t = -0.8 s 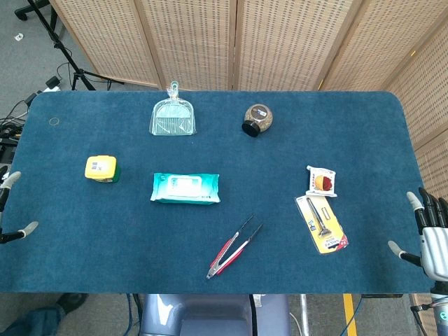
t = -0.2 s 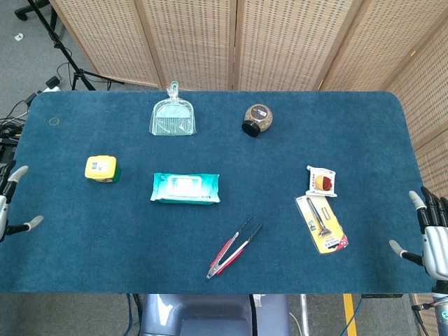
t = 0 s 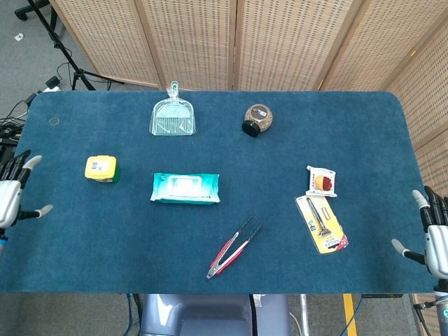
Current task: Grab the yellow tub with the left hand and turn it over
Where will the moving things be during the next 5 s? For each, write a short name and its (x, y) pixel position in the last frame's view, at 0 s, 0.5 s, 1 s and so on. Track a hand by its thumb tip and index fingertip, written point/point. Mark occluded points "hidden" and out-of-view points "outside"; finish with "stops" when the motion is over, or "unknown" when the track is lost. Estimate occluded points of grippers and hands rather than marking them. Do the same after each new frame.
green tub with yellow lid: (102, 169) (102, 169) (102, 169) (99, 169) (72, 194) (70, 210) (71, 216) (70, 217) (70, 217) (72, 219) (81, 229)
left robot hand: (53, 207)/(41, 157) (85, 191)/(85, 147) (105, 183)/(108, 150) (107, 182)/(109, 155) (80, 208)/(81, 180) (76, 224)/(78, 196) (76, 230)/(79, 192) (67, 236)/(68, 191) (68, 237)/(71, 201) (72, 235)/(76, 205) (77, 240)/(88, 214)

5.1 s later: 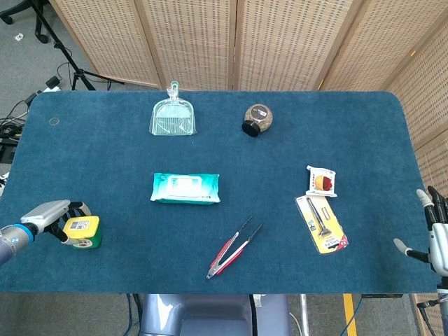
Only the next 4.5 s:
green tub with yellow lid: (83, 232) (87, 218) (87, 218) (87, 218) (87, 218) (86, 215) (82, 223) (80, 233) (83, 220) (83, 220)
left robot hand: (78, 242)/(90, 216) (83, 223)/(95, 189) (75, 220)/(85, 178) (73, 239)/(83, 197) (78, 234)/(85, 192) (78, 230)/(85, 200) (69, 237)/(84, 207) (69, 241)/(83, 212) (71, 219)/(82, 178) (65, 211)/(69, 160)

